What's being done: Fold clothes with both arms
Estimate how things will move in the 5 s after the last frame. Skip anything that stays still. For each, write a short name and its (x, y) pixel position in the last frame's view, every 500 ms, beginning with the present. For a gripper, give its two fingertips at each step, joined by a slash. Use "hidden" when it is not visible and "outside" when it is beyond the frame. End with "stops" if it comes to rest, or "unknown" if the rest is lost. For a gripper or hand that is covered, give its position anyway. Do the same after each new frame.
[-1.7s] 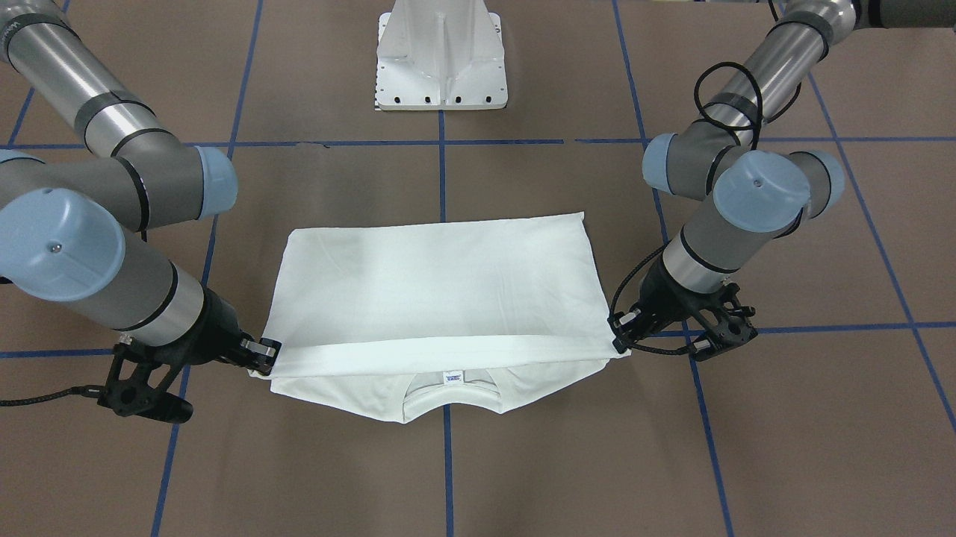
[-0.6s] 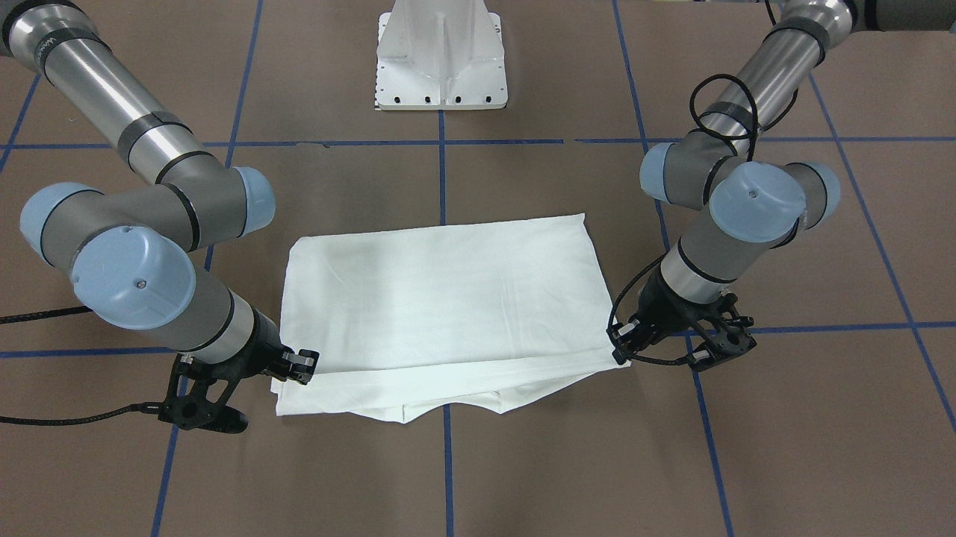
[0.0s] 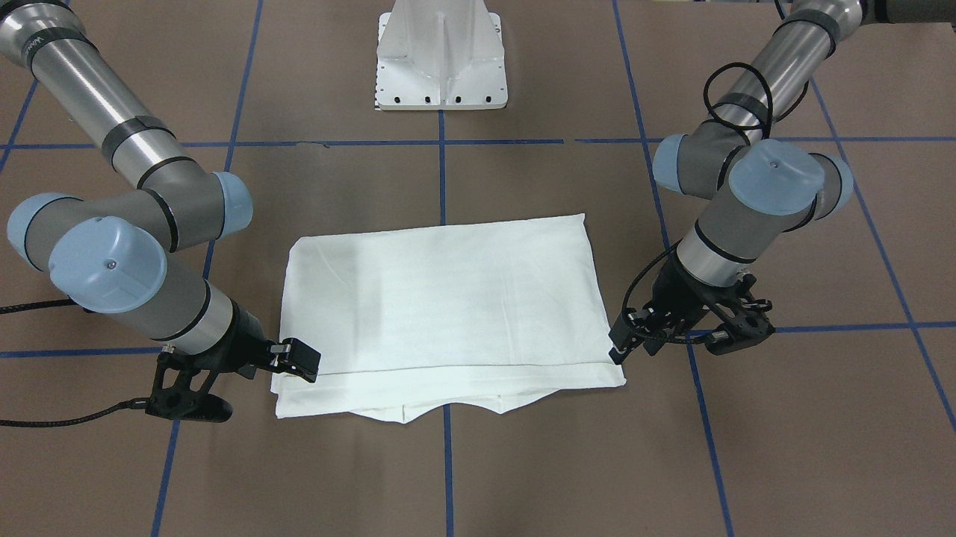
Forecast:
white T-shirt: (445, 316) (445, 316) (445, 316) (445, 316) (445, 316) (445, 316) (434, 309) (394, 284) (354, 258) (342, 220) (333, 193)
robot's left gripper: (644, 352)/(616, 359) (697, 344)/(650, 350) (723, 304)/(676, 306) (724, 294)/(677, 295) (723, 293)/(676, 293) (721, 293)/(674, 294) (721, 295)/(674, 295) (726, 298)/(679, 299) (727, 301)/(679, 303) (716, 294)/(667, 293) (679, 278)/(630, 273)
robot's right gripper: (310, 377)/(257, 374) (300, 351)/(244, 349) (305, 263)/(254, 263) (333, 248)/(289, 247) (325, 258)/(293, 257) (315, 261)/(294, 260) (305, 260)/(298, 259) (267, 219)/(267, 219) (234, 153)/(234, 153) (271, 65)/(271, 65) (297, 51)/(269, 59)

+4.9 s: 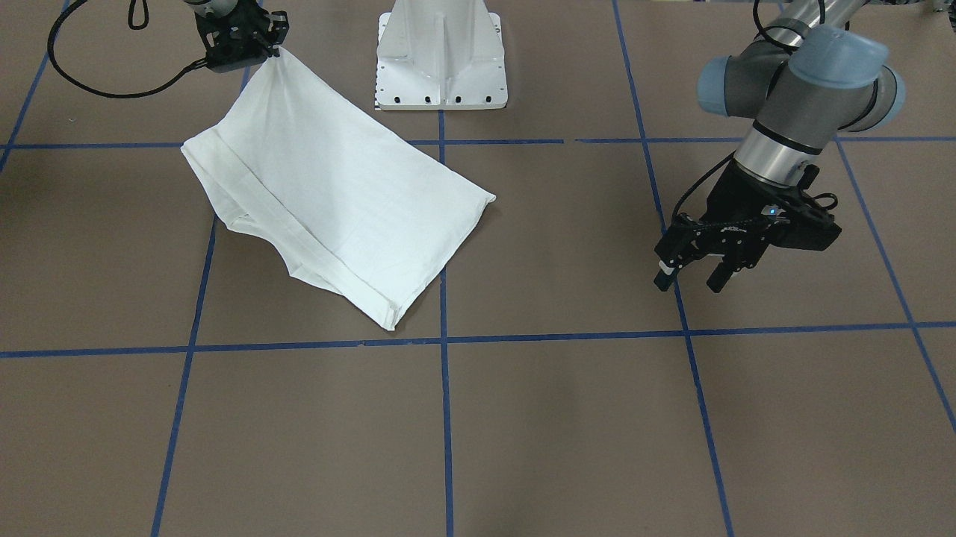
white T-shirt: (333, 192) (333, 194) (333, 195) (333, 195) (333, 195) (333, 195) (342, 199) (351, 203) (375, 227) (405, 270) (429, 319)
robot's left gripper: (693, 284)/(645, 280) (620, 250)/(576, 247) (515, 201)/(473, 203) (499, 202)/(459, 207) (498, 204)/(465, 209) (498, 203)/(467, 208) (486, 200)/(472, 202) (482, 190)/(481, 190) (521, 244)/(520, 244) (536, 344)/(534, 345) (539, 421)/(536, 422)
robot's right gripper: (289, 50)/(272, 54) (310, 66)/(264, 79) (299, 95)/(250, 109) (294, 101)/(244, 115) (292, 102)/(242, 117) (290, 103)/(240, 117) (288, 104)/(238, 118) (286, 108)/(236, 121) (286, 114)/(235, 127) (287, 119)/(236, 131) (286, 125)/(235, 136)

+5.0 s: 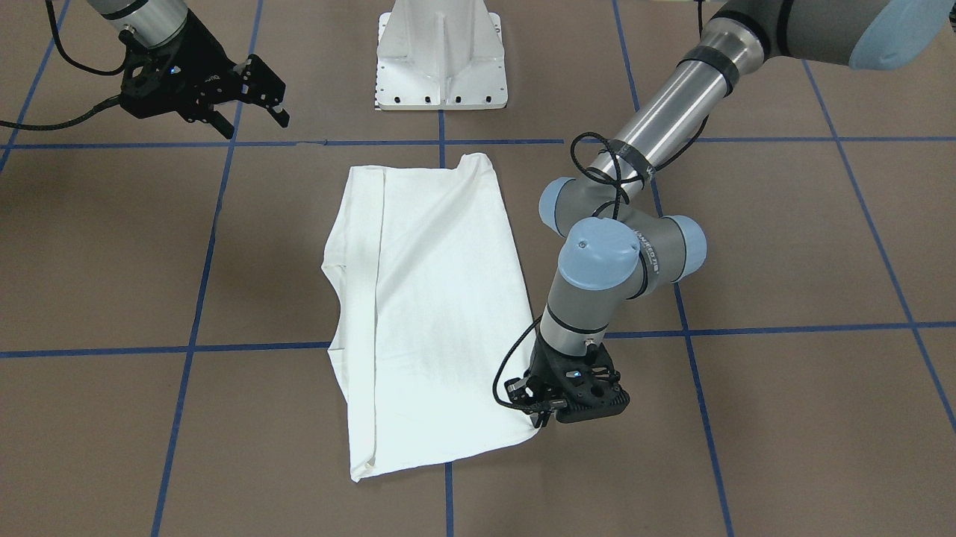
robot's left gripper: (539, 421)/(536, 422) (524, 448)/(521, 449) (560, 446)/(519, 449) (623, 395)/(568, 398) (640, 288)/(581, 288) (627, 228)/(567, 224) (622, 226)/(563, 222) (622, 227)/(562, 223) (621, 227)/(562, 223) (614, 225)/(555, 221) (611, 226)/(552, 221)
robot's right gripper: (286, 125)/(235, 136) (286, 128)/(235, 138) (301, 148)/(250, 157) (358, 170)/(302, 176) (396, 194)/(341, 200) (412, 202)/(361, 209) (413, 194)/(370, 202) (410, 187)/(377, 195) (408, 180)/(384, 187) (400, 181)/(379, 186) (397, 180)/(379, 186)

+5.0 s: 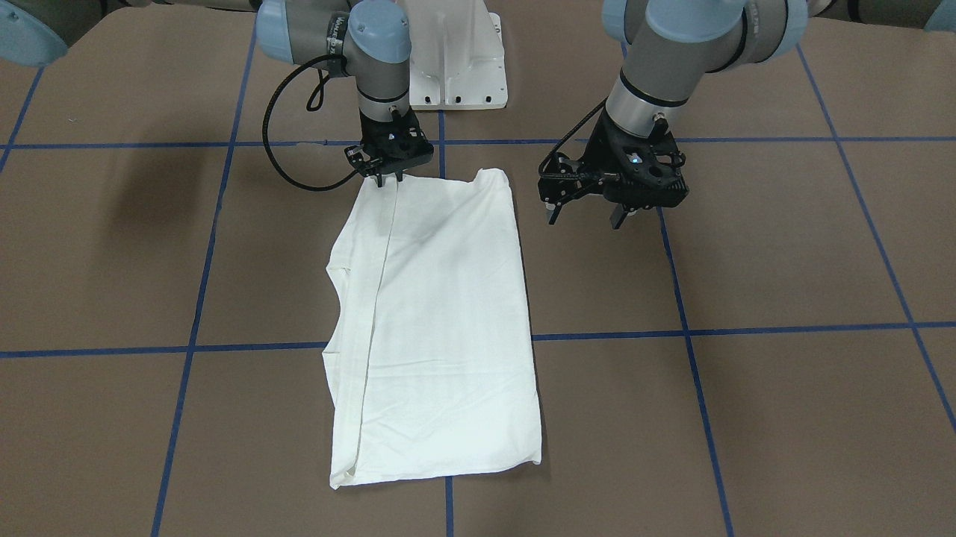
white T-shirt: (435, 331) (435, 331) (435, 331) (427, 329) (418, 327) stops
robot's left gripper: (611, 226)/(552, 221) (611, 227)/(553, 223) (609, 227)/(551, 223) (602, 225)/(544, 220) (598, 223)/(540, 218) (591, 220)/(534, 215) (547, 189)/(498, 191) (508, 169)/(467, 178) (496, 182)/(461, 191) stops
robot's right gripper: (397, 180)/(379, 186) (391, 182)/(385, 184) (372, 180)/(371, 181) (329, 184)/(328, 184) (307, 175)/(299, 176) (334, 173)/(285, 180) (358, 176)/(305, 185) (358, 178)/(303, 187) (356, 180)/(300, 188) stops

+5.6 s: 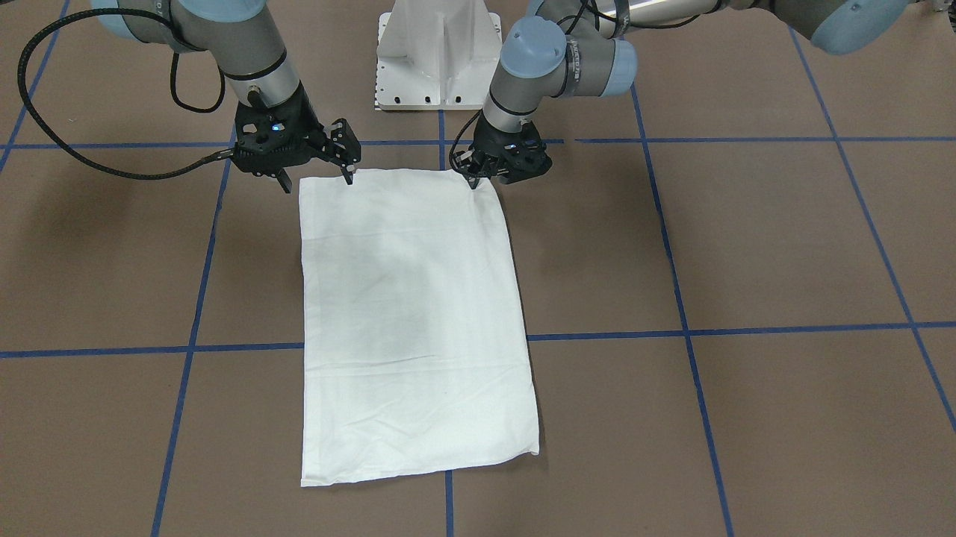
robot's right gripper: (348, 183)/(292, 191) (349, 184)/(293, 191) (374, 175)/(326, 169) (380, 191)/(338, 173) (379, 194)/(340, 175) (380, 188)/(341, 168) (380, 187)/(341, 167) (376, 185)/(347, 171) (375, 184)/(348, 170) (368, 178)/(363, 175) (373, 166)/(371, 165)

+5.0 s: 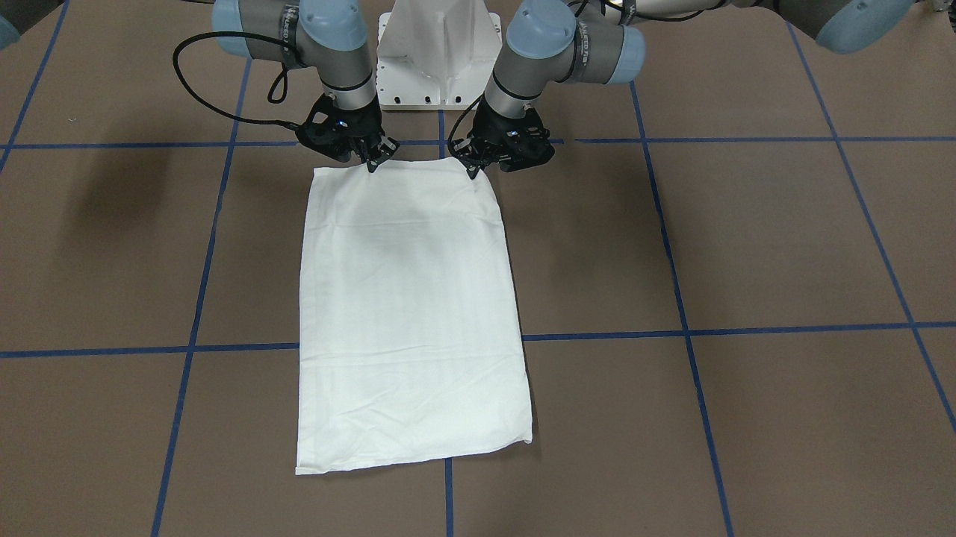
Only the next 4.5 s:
white T-shirt: (411, 315) (412, 303) (420, 282) (430, 261) (439, 239) (441, 253) (443, 266) (446, 276) stops
robot's left gripper: (474, 173)/(472, 173) (477, 128)/(475, 128) (478, 57)/(476, 57) (490, 73)/(488, 74) (512, 134)/(509, 134) (518, 190)/(517, 191) (532, 246)/(530, 247) (537, 258)/(535, 259) (583, 278)/(559, 295) (612, 280)/(576, 306)
robot's right gripper: (373, 166)/(371, 165) (375, 132)/(372, 132) (376, 73)/(373, 72) (396, 105)/(392, 105) (398, 162)/(395, 162) (413, 220)/(409, 220) (421, 255)/(418, 255) (429, 278)/(424, 276) (443, 288)/(396, 276) (456, 276)/(400, 271)

